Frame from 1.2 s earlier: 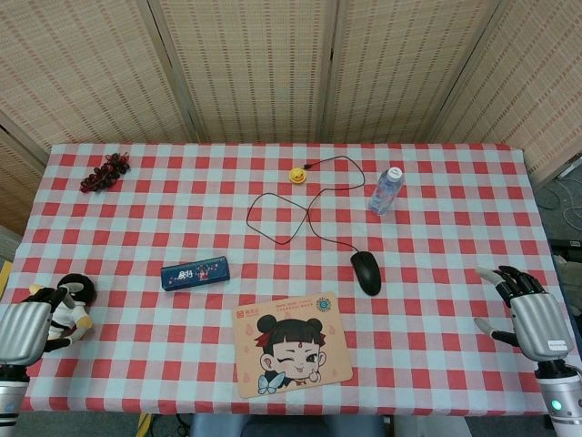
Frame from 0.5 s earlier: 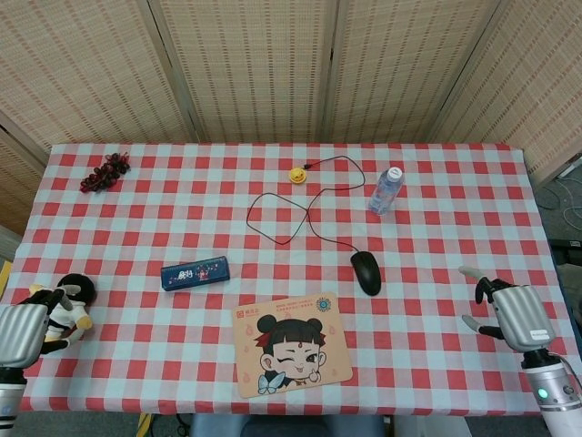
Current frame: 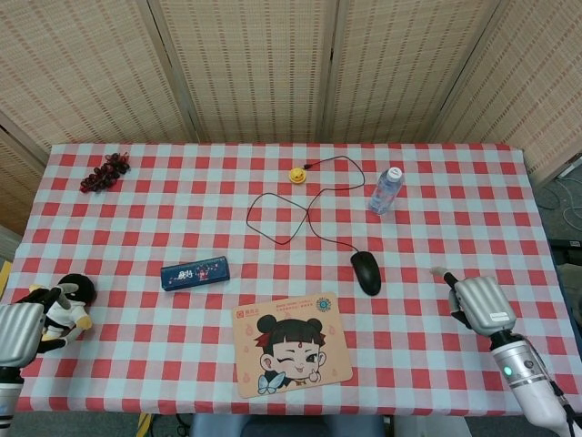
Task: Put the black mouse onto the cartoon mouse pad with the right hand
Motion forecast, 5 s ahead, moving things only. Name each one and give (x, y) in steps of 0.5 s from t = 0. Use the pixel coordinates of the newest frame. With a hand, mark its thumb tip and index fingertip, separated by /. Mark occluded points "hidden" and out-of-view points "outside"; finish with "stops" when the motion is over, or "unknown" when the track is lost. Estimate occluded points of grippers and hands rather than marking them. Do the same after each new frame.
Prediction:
black wired mouse: (366, 273) (366, 273) (366, 273) (365, 273) (357, 273) stops
left robot hand: (80, 329)/(77, 287) (80, 329)/(77, 287) (79, 328)/(76, 287) (75, 328)/(73, 286) (68, 327)/(65, 284) (64, 326)/(61, 283) (63, 324)/(58, 282) (60, 324)/(56, 281) stops
right robot hand: (452, 309)/(432, 270) (432, 304)/(412, 273) (418, 304)/(399, 276) (405, 305)/(387, 278) (387, 305)/(369, 280) (377, 297)/(357, 267) (373, 285)/(349, 250) (366, 279)/(343, 250) (359, 281)/(338, 257) stops

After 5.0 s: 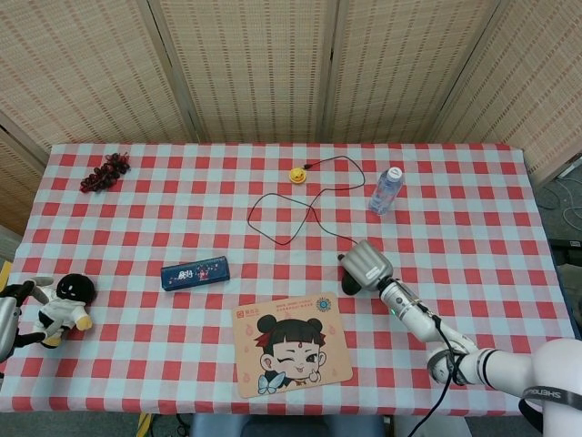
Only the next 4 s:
black wired mouse: (354, 272) (350, 272) (329, 292) (310, 315) (296, 327) (291, 333) stops
left robot hand: (58, 323)/(54, 280) (56, 321)/(49, 279) (35, 315)/(19, 275) (16, 318)/(0, 278) (6, 319)/(0, 280) (5, 320)/(0, 281) (12, 320)/(3, 281) (27, 320)/(12, 280) (65, 330)/(63, 287)
right robot hand: (361, 280)/(339, 260) (358, 280)/(336, 259) (336, 300)/(311, 280) (316, 324)/(291, 310) (303, 337)/(276, 326) (298, 343)/(264, 331) (310, 335)/(273, 313) (344, 311)/(317, 276) (413, 291)/(402, 262)

